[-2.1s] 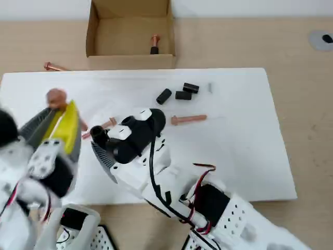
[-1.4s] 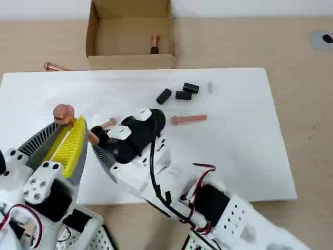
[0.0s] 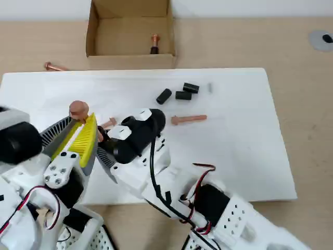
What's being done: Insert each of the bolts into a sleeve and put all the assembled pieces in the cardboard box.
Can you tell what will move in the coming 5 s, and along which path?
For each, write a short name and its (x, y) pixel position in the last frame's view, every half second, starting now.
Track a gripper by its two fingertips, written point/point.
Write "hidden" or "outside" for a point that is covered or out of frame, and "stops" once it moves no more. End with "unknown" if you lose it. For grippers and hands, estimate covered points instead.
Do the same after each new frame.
copper bolt: (89, 123) (82, 121) (87, 118) (90, 117) (82, 125) (83, 125) (88, 120) (82, 111) (79, 109) (83, 110) (87, 111)
left gripper: (74, 116)/(93, 113) (68, 113)/(86, 109) (75, 108)/(92, 105) (78, 106)/(94, 104) (68, 120)/(86, 116) (69, 120)/(87, 116) (76, 111)/(91, 109) (73, 101)/(85, 99) (70, 98)/(82, 96) (74, 100)/(86, 98) (78, 102)/(91, 99)

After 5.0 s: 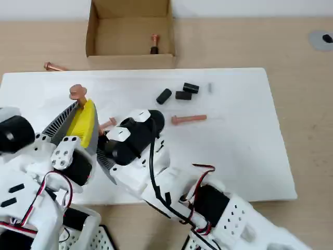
copper bolt: (87, 111) (84, 111) (83, 111) (84, 107) (83, 106) (72, 115) (86, 141) (100, 159) (106, 164) stops
black sleeve: (101, 138) (100, 137) (100, 137) (99, 138) (103, 136) (124, 117) (148, 102) (149, 105) (148, 113) (150, 121) (151, 123)
left gripper: (78, 102)/(91, 99) (73, 101)/(86, 98) (72, 101)/(84, 98) (74, 96)/(85, 94) (74, 93)/(82, 93) (63, 103)/(71, 101) (79, 129)/(88, 127) (95, 146)/(104, 144) (101, 151)/(109, 149) (95, 158)/(112, 149) (95, 152)/(119, 144)
right gripper: (94, 145)/(107, 133) (93, 145)/(106, 133) (93, 145)/(106, 132) (93, 146)/(105, 133) (97, 143)/(107, 129) (116, 124)/(130, 113) (139, 107)/(155, 101) (141, 109)/(157, 104) (139, 117)/(155, 111) (141, 125)/(157, 119) (143, 127)/(158, 122)

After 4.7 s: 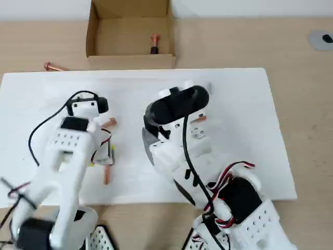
copper bolt: (108, 165) (108, 165) (110, 166) (108, 168) (103, 162) (81, 119) (60, 88) (55, 101) (79, 95) (86, 88) (87, 87)
black sleeve: (151, 123) (151, 123) (152, 123) (152, 120) (150, 119) (142, 123) (129, 125) (103, 122) (97, 118) (99, 115) (100, 112)
left gripper: (91, 162)/(113, 149) (98, 146)/(122, 141) (101, 147)/(123, 143) (106, 147)/(123, 147) (101, 142)/(112, 143) (69, 103)/(85, 101) (39, 77)/(59, 71) (30, 94)/(51, 84) (62, 83)/(80, 78) (68, 74)/(85, 69) (70, 72)/(87, 67)
right gripper: (143, 128)/(158, 122) (143, 127)/(159, 121) (143, 126)/(159, 121) (144, 125)/(159, 119) (142, 124)/(158, 117) (133, 129)/(150, 120) (120, 133)/(137, 122) (95, 128)/(111, 118) (87, 123)/(103, 114) (91, 123)/(105, 111) (93, 120)/(107, 109)

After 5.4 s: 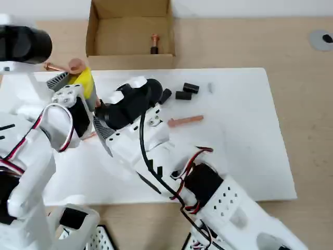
copper bolt: (88, 87) hidden hidden hidden (146, 38) hidden hidden hidden (165, 46) stops
black sleeve: (102, 110) (112, 101) (122, 92) (133, 82) hidden hidden hidden hidden (165, 52) stops
left gripper: (70, 72)/(88, 67) (64, 78)/(87, 72) (57, 85)/(85, 77) (51, 91)/(84, 81) (60, 101)/(98, 99) (73, 110)/(107, 111) (94, 115)/(124, 123) (113, 103)/(144, 111) (149, 109)/(175, 123) (168, 114)/(185, 128) (180, 109)/(189, 117)
right gripper: (94, 117)/(109, 107) (104, 106)/(119, 97) (114, 95)/(129, 88) (124, 85)/(139, 79) (145, 52)/(159, 47) (153, 52)/(167, 48) (156, 53)/(173, 50) (174, 47)/(194, 43) (242, 28)/(263, 27) (297, 12)/(318, 15) (302, 10)/(323, 14)

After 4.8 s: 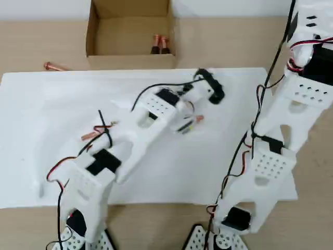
copper bolt: (185, 121) hidden hidden (169, 106) (169, 106) (169, 106) (169, 106) (171, 107) (174, 97) (161, 75) hidden
copper bolt: (100, 131) (99, 130) (95, 121) hidden hidden (94, 119) stops
black sleeve: (183, 95) hidden hidden (183, 95) (183, 95) (183, 95) (183, 95) (187, 97) (190, 97) stops
left gripper: (181, 117)/(189, 127) (180, 96)/(188, 104) (174, 83)/(182, 89) (151, 75)/(169, 84) (150, 81)/(171, 88) (156, 91)/(177, 95) (162, 93)/(185, 97) (168, 97)/(185, 101) (170, 92)/(181, 94) (157, 71)/(168, 73) (91, 98)/(101, 95)
right gripper: (302, 10)/(323, 14) (302, 10)/(323, 14) (302, 10)/(323, 14) (303, 12)/(323, 15) (302, 16)/(322, 19) (300, 20)/(321, 23) (299, 21)/(320, 24) (299, 21)/(320, 24) (299, 21)/(320, 24) (299, 21)/(320, 24) (294, 20)/(315, 23)

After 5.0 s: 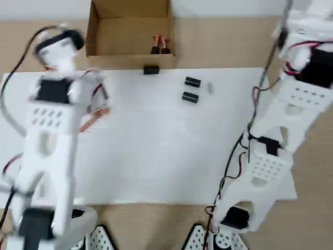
copper bolt: hidden (95, 146) hidden (108, 139) stops
black sleeve: (190, 97) (190, 97) (190, 97) (190, 97) (190, 97) hidden hidden hidden hidden hidden (179, 127)
left gripper: (91, 98)/(101, 95) (94, 144)/(103, 140) (95, 141)/(106, 137) (91, 139)/(104, 128) (81, 137)/(93, 121) (83, 134)/(84, 117) (88, 132)/(82, 115) (89, 130)/(83, 117) (91, 130)/(85, 118) stops
right gripper: (294, 20)/(315, 23) (249, 32)/(272, 34) (242, 35)/(265, 35) (201, 66)/(218, 55) (191, 83)/(205, 68) (189, 90)/(202, 75) (188, 91)/(199, 76) (188, 89)/(197, 77) (190, 79)/(199, 67) (180, 92)/(189, 79) (172, 101)/(183, 88)

